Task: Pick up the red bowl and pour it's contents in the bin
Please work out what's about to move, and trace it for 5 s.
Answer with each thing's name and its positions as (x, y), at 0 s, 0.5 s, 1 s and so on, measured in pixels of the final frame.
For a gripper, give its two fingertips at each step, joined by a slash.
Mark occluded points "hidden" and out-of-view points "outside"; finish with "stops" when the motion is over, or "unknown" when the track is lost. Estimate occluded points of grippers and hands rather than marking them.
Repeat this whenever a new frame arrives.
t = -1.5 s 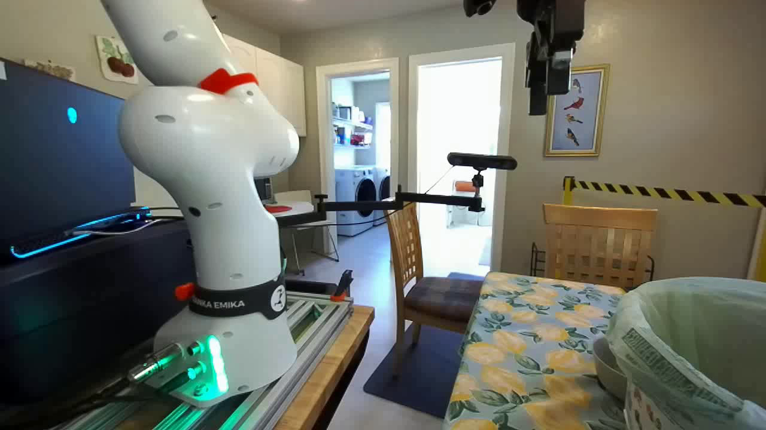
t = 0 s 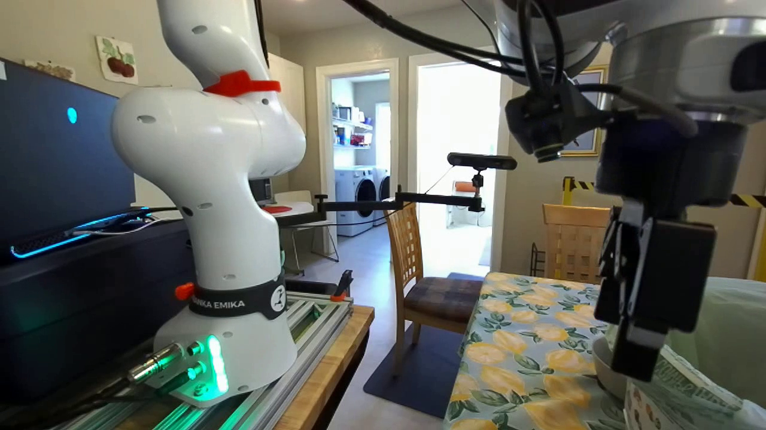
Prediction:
gripper: (632, 375)/(609, 325) (633, 388)/(610, 335) (633, 388)/(610, 335) (633, 388)/(610, 335) (633, 388)/(610, 335) (633, 388)/(610, 335) (633, 388)/(610, 335) (633, 388)/(610, 335) (633, 388)/(610, 335) (655, 389)/(620, 335) (752, 371)/(651, 335)

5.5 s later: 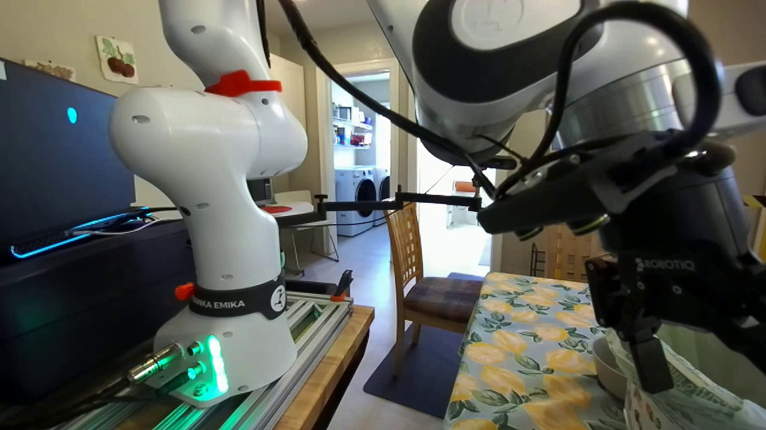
gripper: outside/(663, 392) outside/(646, 413) outside outside outside outside outside outside outside outside outside

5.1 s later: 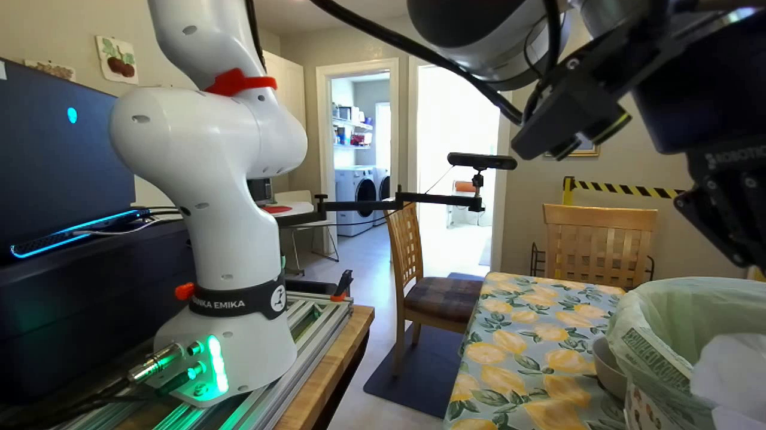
large white paper towel: (740, 385) (738, 319) (738, 263) (744, 263) (735, 293) hidden hidden hidden hidden hidden hidden
gripper: outside outside outside outside outside outside/(740, 221) (701, 347)/(682, 294) (569, 420)/(590, 362) outside outside outside

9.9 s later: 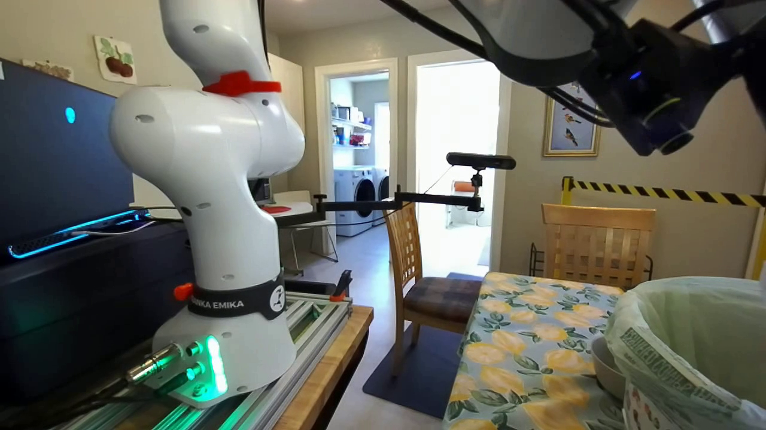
crumpled white tissue: hidden hidden hidden hidden hidden hidden hidden (755, 219) (750, 208) (758, 192) hidden

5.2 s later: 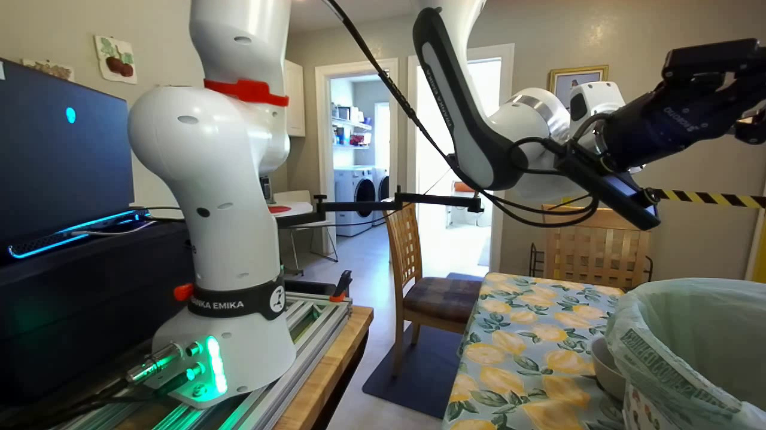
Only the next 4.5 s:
red bowl: hidden hidden hidden hidden (723, 231) (645, 297) (582, 337) (531, 368) hidden hidden
gripper: outside outside outside outside outside (625, 311)/(625, 310) (515, 290)/(516, 289) (526, 323)/(528, 318) (567, 378)/(571, 366) (617, 374)/(620, 334)

